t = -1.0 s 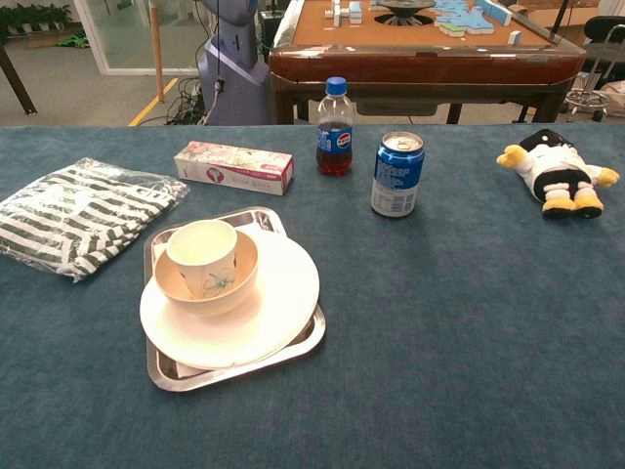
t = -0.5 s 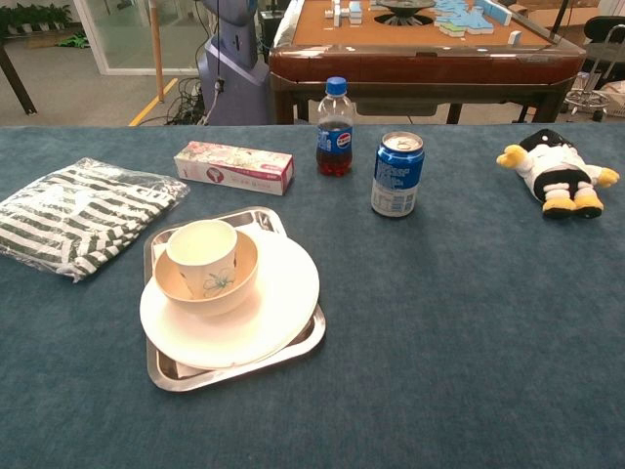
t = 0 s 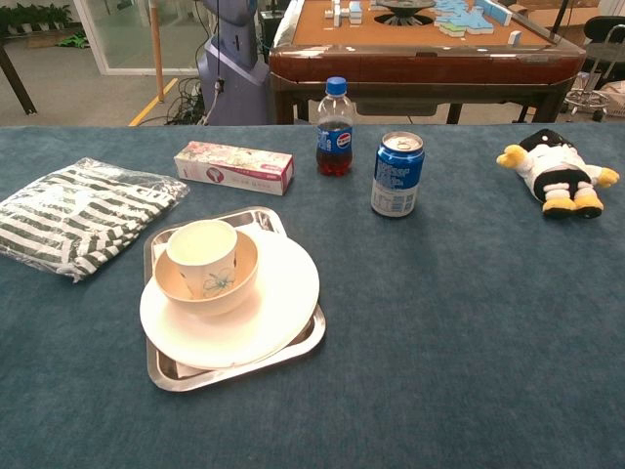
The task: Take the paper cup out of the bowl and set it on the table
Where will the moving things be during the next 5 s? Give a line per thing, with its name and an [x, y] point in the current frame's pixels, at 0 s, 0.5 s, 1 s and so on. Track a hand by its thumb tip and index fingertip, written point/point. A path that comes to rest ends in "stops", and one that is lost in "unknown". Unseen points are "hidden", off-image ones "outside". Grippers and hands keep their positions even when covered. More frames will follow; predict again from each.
white paper cup with blue flower: [204, 260] [204, 260] [204, 260] [204, 260] [204, 260] [204, 260] [204, 260] [204, 260] [195, 260] [185, 262] [180, 258]
five-fingered robot hand: outside [2, 279]/[92, 212] [105, 267]/[183, 215] [156, 255]/[218, 215] [159, 256]/[217, 220] [154, 266]/[209, 231] [148, 276]/[198, 242] [143, 285]/[185, 256] [149, 290]/[173, 271] [153, 280]/[158, 273] [152, 274]/[151, 266]

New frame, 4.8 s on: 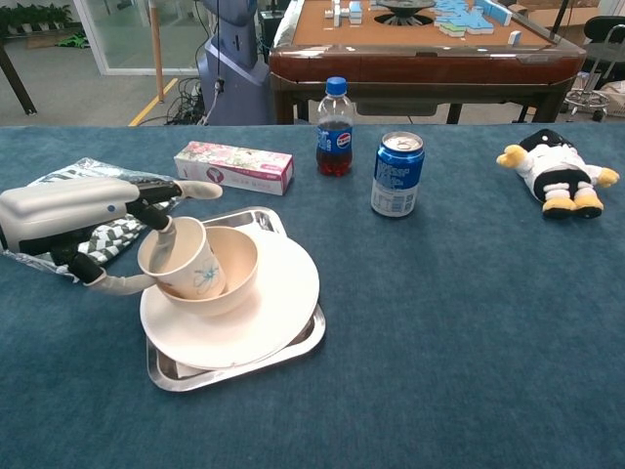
white paper cup with blue flower: [182, 259] [178, 256] [164, 234] [120, 199] [57, 196] [12, 221] [12, 261] [15, 290] [16, 311] [12, 317] [10, 321]
five-fingered robot hand: [154, 279]/[153, 271] [149, 267]/[147, 258] [138, 239]/[133, 230] [94, 203]/[86, 193] [27, 199]/[24, 188] [0, 222]/[0, 210] [0, 265]/[0, 252] [0, 295]/[0, 281] [0, 317]/[0, 300] [0, 318]/[18, 277] outside

